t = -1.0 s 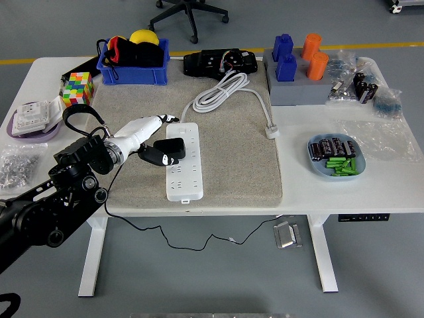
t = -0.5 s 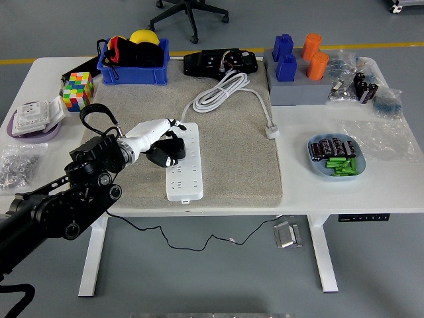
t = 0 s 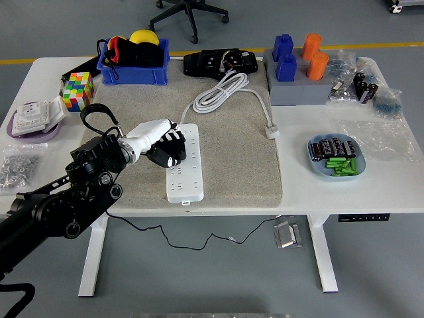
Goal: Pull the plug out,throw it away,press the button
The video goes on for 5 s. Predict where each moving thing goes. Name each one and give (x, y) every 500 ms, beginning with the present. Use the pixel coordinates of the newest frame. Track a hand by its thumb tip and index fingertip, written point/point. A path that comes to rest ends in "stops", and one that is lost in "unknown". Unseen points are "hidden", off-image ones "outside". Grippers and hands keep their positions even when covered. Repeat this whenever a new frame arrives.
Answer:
black power adapter plug: (170, 150) (170, 140) (136, 134) (131, 144) (129, 144) (129, 144) (129, 144) hidden hidden hidden hidden
white and black robot hand: (179, 162)/(184, 140) (180, 152)/(184, 129) (150, 144)/(151, 121) (144, 154)/(144, 133) (152, 142)/(150, 95) (175, 139)/(178, 112) (184, 134)/(189, 125) (180, 134)/(187, 130) (178, 134)/(185, 132) (173, 133)/(180, 130) (175, 134)/(182, 130)
human hand with wristwatch on the right: outside (1, 24)/(4, 25) (83, 32)/(88, 35) (133, 32)/(144, 32) (114, 2)/(120, 7) (152, 31)/(161, 35) (171, 82)/(184, 88) (174, 112)/(187, 120) (173, 111)/(182, 120) stops
human hand on the left: outside outside outside outside outside (25, 46)/(23, 52) (34, 34)/(32, 41) (38, 22)/(35, 29) (42, 24)/(38, 31) (44, 25)/(41, 32) (45, 25)/(42, 33)

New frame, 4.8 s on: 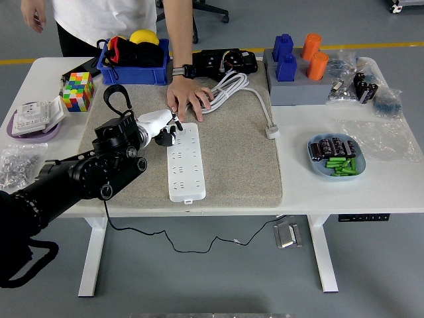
white and black robot hand: (174, 133)/(182, 130) (175, 134)/(182, 130) (174, 113)/(183, 105) (141, 89)/(142, 67) (105, 97)/(79, 63) (95, 99)/(64, 71) (91, 110)/(61, 84) (98, 114)/(69, 89) (108, 123)/(82, 99) (111, 131)/(86, 107) (96, 140)/(72, 118)

